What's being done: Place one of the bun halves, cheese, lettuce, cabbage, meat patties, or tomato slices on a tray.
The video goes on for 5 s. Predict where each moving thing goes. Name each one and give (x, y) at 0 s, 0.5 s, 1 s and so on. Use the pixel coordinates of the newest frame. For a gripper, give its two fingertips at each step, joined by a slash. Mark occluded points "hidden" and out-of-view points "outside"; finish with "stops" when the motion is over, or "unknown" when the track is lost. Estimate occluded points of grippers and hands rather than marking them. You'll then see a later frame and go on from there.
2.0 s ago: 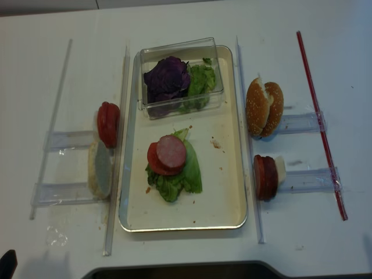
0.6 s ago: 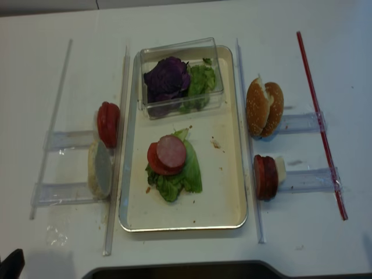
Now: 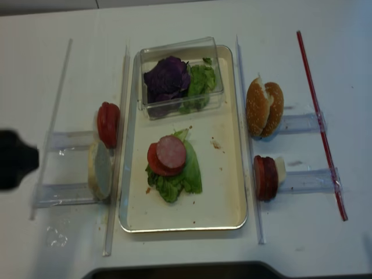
purple cabbage leaf: (167, 76) (167, 76) (167, 76) (167, 76) (168, 76) (170, 74) (171, 65) (169, 74) (166, 100) (162, 125) (164, 141)
black robot gripper: (0, 184)/(13, 185) (47, 87)/(80, 88) (116, 61)/(144, 67) (137, 63)/(160, 69) (148, 70)/(167, 75) (158, 72)/(168, 75) (164, 65)/(168, 66) (163, 74)/(167, 76) (160, 98)/(164, 100) (156, 122)/(162, 124) (158, 138)/(163, 140)

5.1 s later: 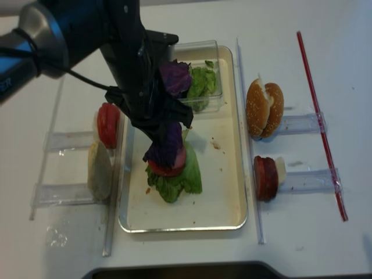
purple cabbage leaf: (165, 144) (166, 145) (169, 146) (171, 146) (174, 149) (178, 153) stops
black robot gripper: (159, 142)/(164, 143) (159, 143)/(165, 144) (157, 144)/(167, 145) (156, 144)/(169, 146) (153, 137)/(172, 141) (149, 128)/(174, 135) (126, 107)/(153, 114) (93, 113)/(117, 119) (46, 153)/(62, 157) (0, 194)/(9, 196) (0, 238)/(19, 236)

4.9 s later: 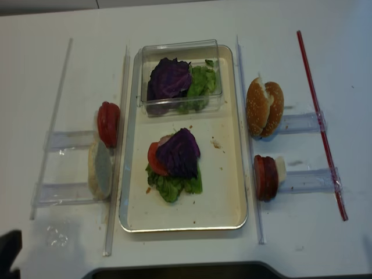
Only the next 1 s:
black robot gripper: (0, 234)/(19, 231) (0, 254)/(19, 252) (0, 252)/(17, 250)

